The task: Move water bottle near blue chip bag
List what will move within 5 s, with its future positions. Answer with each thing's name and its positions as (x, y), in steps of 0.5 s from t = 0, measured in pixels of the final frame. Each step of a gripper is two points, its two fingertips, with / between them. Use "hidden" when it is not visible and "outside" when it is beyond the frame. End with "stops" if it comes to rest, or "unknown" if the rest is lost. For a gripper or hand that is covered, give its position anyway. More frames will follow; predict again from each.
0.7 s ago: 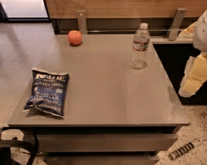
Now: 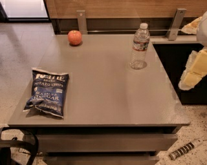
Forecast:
robot gripper: (182, 87)/(183, 30) (177, 70)/(191, 20) (169, 60)/(190, 21) (162, 56)/(179, 29) (157, 54)/(173, 32) (154, 54)/(170, 32) (149, 52)/(163, 33) (143, 49)/(154, 35) (137, 46)/(145, 37) (137, 45)/(144, 37) (136, 44)/(143, 37)

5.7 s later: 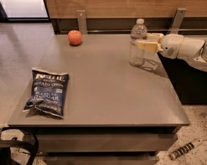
clear plastic water bottle: (138, 44) (138, 39) (138, 33) (130, 40) (119, 52) (106, 65) (94, 78) (90, 83) (88, 85) (88, 85) (87, 83)
robot gripper: (136, 43)/(143, 36) (136, 38)/(145, 32) (137, 33)/(147, 27) (129, 41)/(139, 33) (116, 53)/(127, 45) (103, 67)/(113, 55) (91, 80)/(99, 66) (87, 86)/(94, 71) (85, 89)/(91, 73) (84, 89)/(90, 73) (83, 88)/(89, 72)

